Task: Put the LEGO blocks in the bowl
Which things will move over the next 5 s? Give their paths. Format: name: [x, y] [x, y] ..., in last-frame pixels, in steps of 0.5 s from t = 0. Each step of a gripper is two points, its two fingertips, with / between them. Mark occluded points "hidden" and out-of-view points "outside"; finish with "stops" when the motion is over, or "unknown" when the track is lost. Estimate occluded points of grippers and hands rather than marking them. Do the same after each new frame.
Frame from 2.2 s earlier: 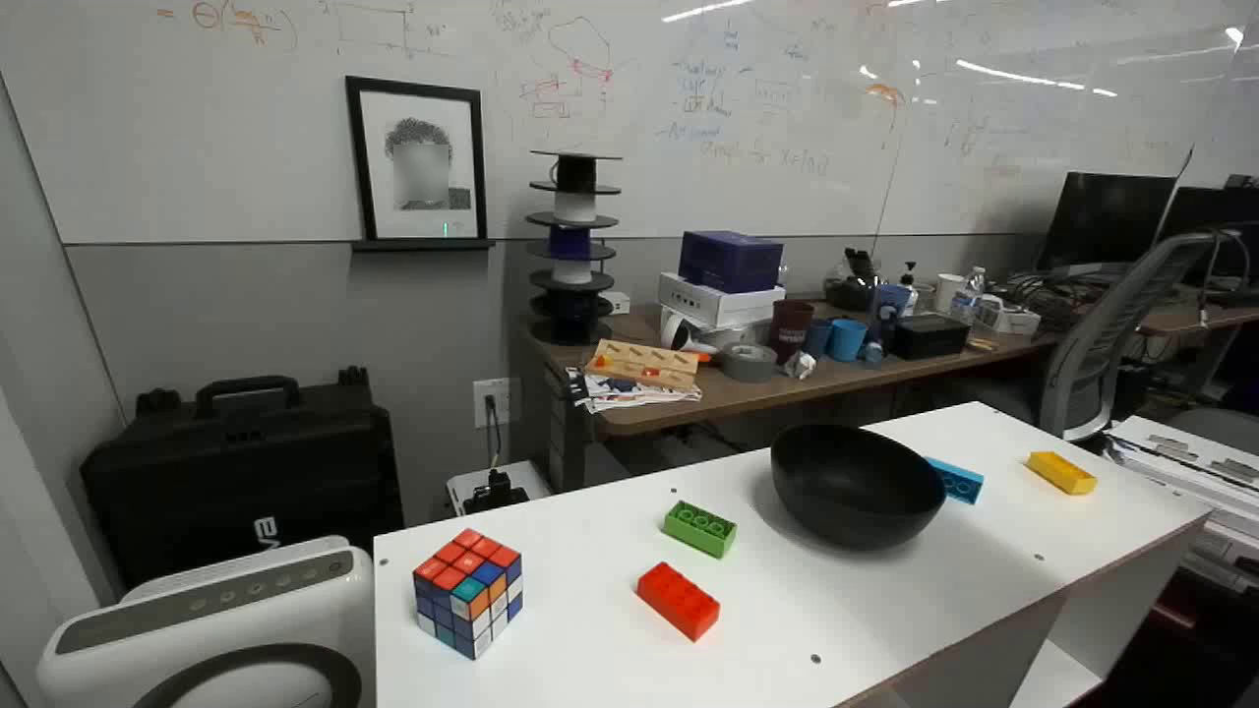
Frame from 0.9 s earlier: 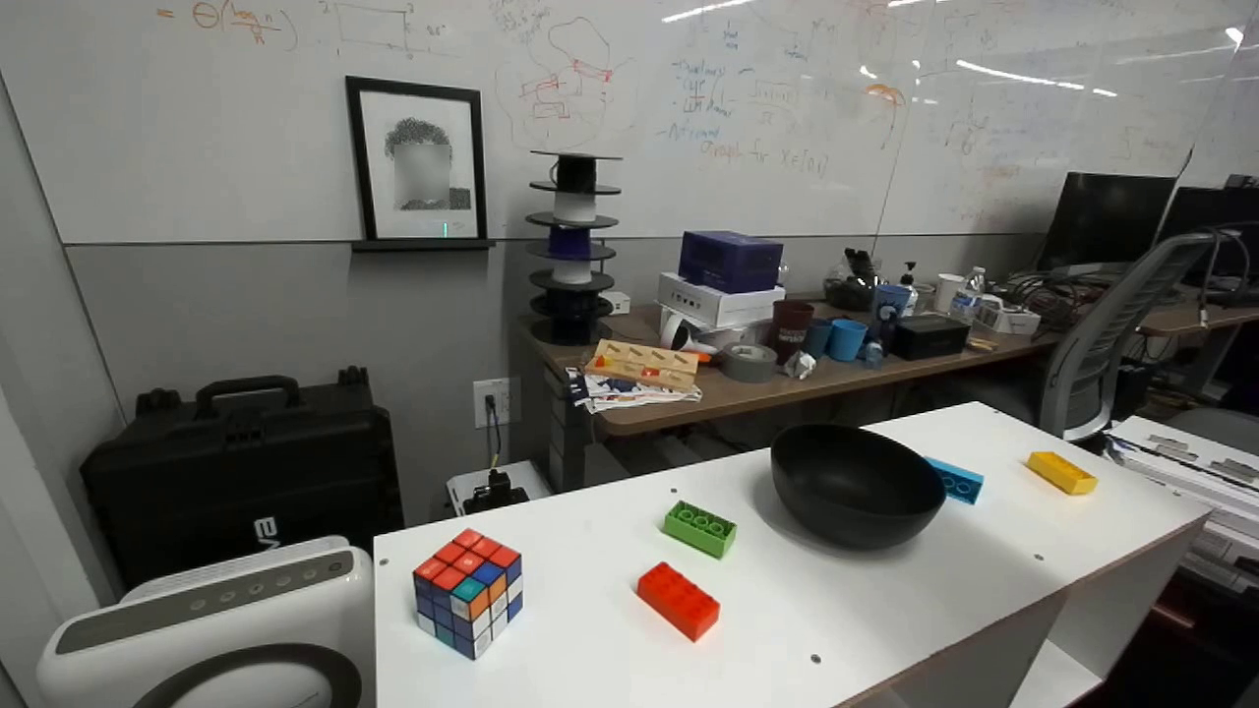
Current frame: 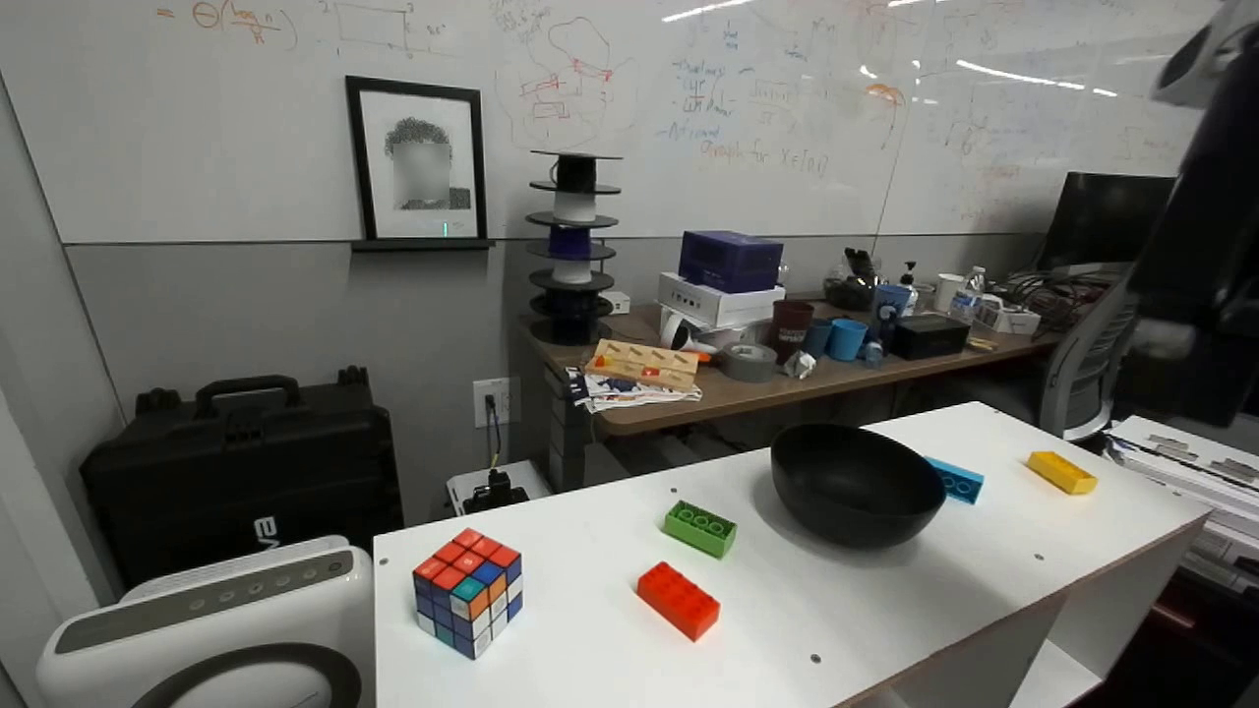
red LEGO block: [679, 600] [679, 600] [679, 600] [679, 600] [679, 600] [706, 548] [743, 478] [779, 407] [858, 425] [845, 467] [832, 483]
gripper: [1193, 422]/[1140, 414] [957, 512]/[914, 576] [818, 533]/[768, 596] [749, 544]/[684, 587] [719, 598]/[652, 643] [684, 607]/[648, 634] [680, 566]/[655, 585] [774, 408]/[750, 419] [880, 431]/[859, 441] [896, 421]/[864, 444] [831, 394]/[781, 434]

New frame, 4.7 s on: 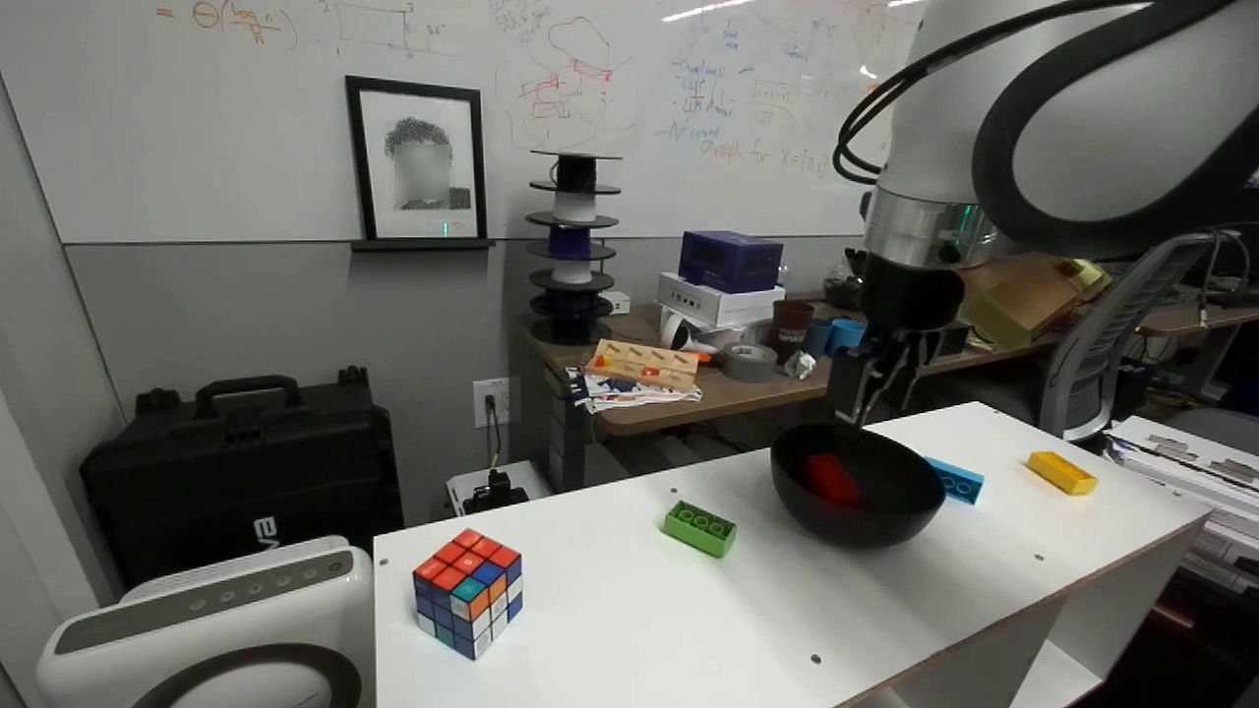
green LEGO block: [700, 527] [700, 527] [700, 527] [700, 527] [700, 527] [706, 514] [732, 451] [759, 388] [792, 381] [836, 458] [856, 494]
gripper: [888, 405]/[847, 435] [793, 399]/[744, 442] [741, 467]/[702, 513] [742, 505]/[715, 553] [725, 516]/[701, 567] [719, 520]/[705, 551] [703, 532]/[691, 552] [695, 414]/[674, 424] [856, 377]/[833, 384] [947, 436]/[909, 452] [943, 386]/[887, 408]

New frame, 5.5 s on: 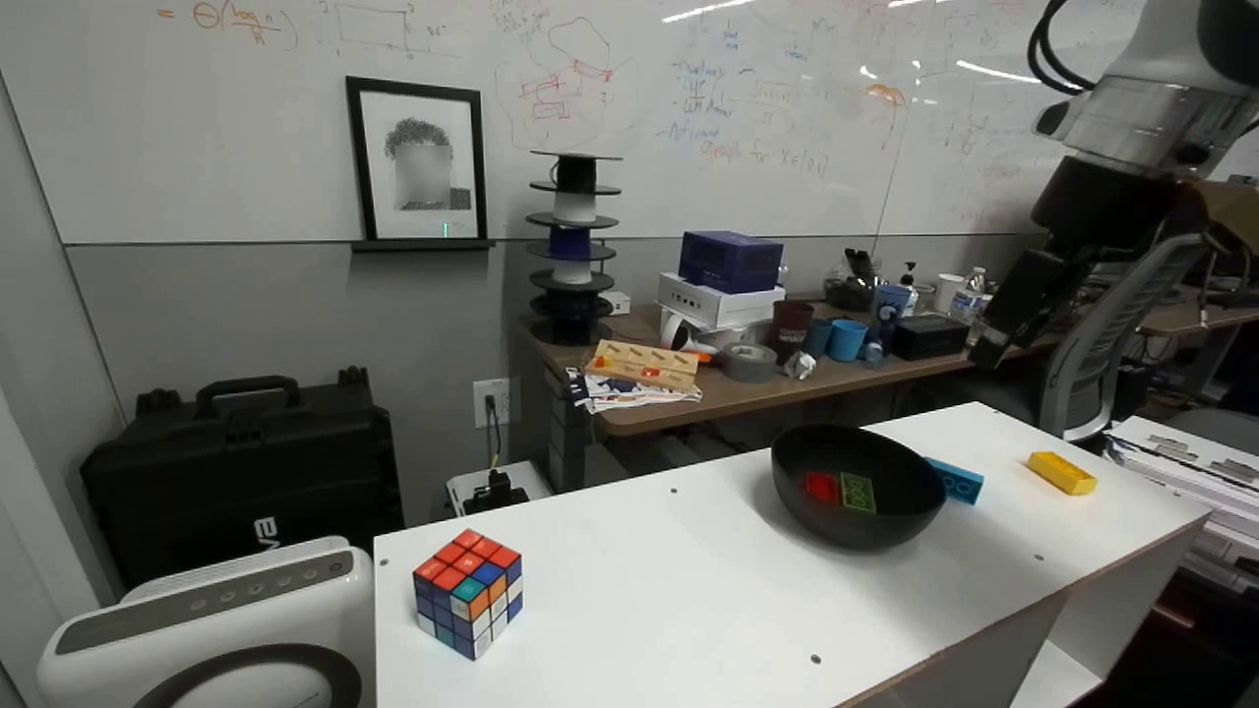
blue LEGO block: [952, 480] [952, 480] [952, 480] [952, 480] [952, 480] [952, 480] [952, 480] [951, 481] [955, 478] [941, 481] [914, 490]
gripper: [1015, 345]/[984, 366] [1019, 354]/[990, 375] [1019, 356]/[990, 377] [1044, 390]/[1014, 416] [1023, 426]/[1001, 455] [1018, 450]/[1008, 483] [985, 461]/[974, 494] [961, 479]/[954, 501] [947, 482]/[944, 492] [944, 419]/[940, 429] [884, 406]/[880, 414]

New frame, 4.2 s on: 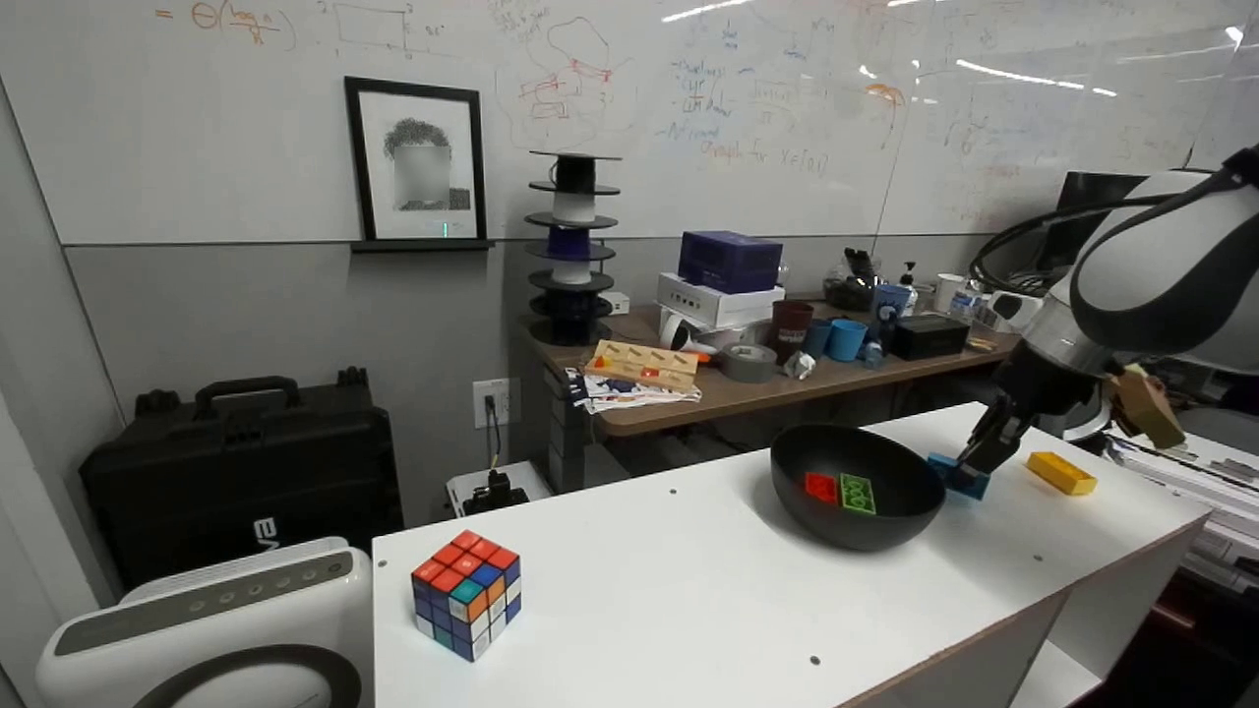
blue LEGO block: [958, 476] [931, 485] [903, 493] [877, 501] stops
gripper: [957, 474]/[955, 484] [911, 387]/[906, 396] [889, 426]/[885, 439] [930, 382]/[913, 404] [1094, 371]/[1052, 386] [1224, 449]/[1156, 446] [1120, 430]/[1055, 415] [1034, 428]/[975, 415] [1094, 438]/[1034, 445] [1115, 451]/[1057, 467] [1118, 467]/[1062, 483]

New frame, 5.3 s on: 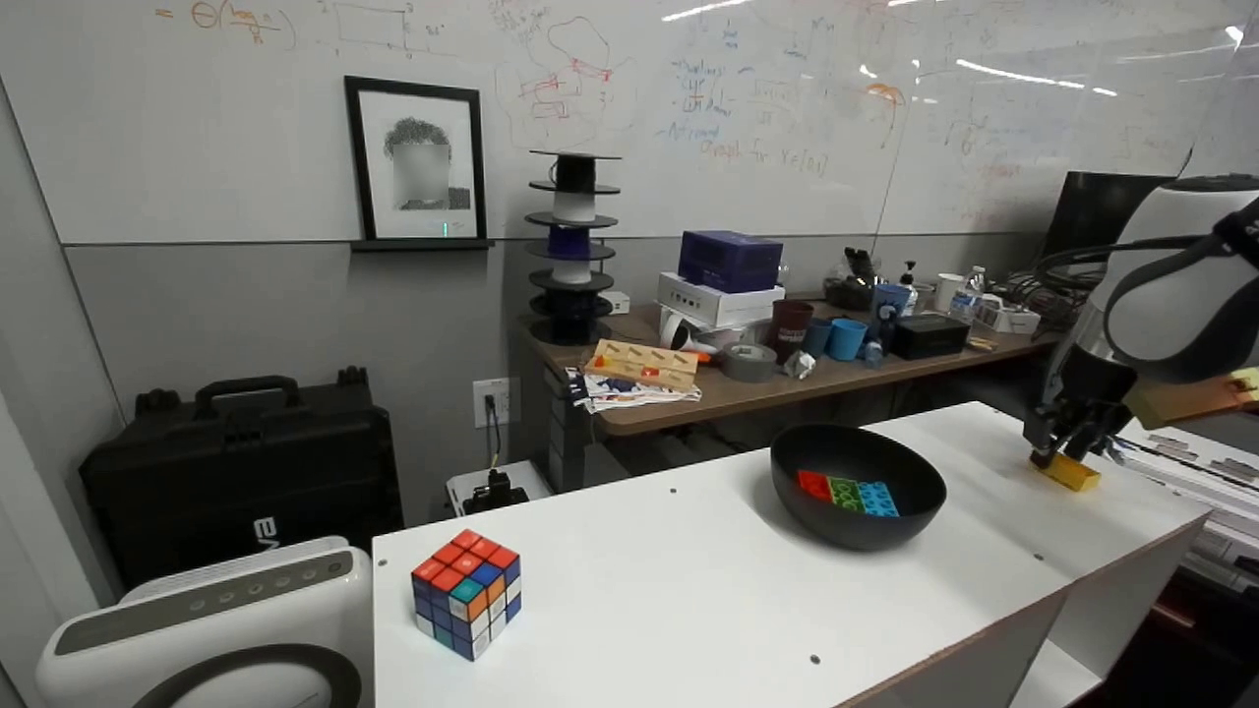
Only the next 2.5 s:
yellow LEGO block: [1066, 470] [1061, 472] [1027, 413] [922, 358] [880, 398] [856, 461]
gripper: [1071, 457]/[1039, 465] [1060, 460]/[1038, 465] [1032, 409]/[1009, 414] [919, 331]/[898, 334] [881, 428]/[861, 434] [858, 418]/[827, 427]

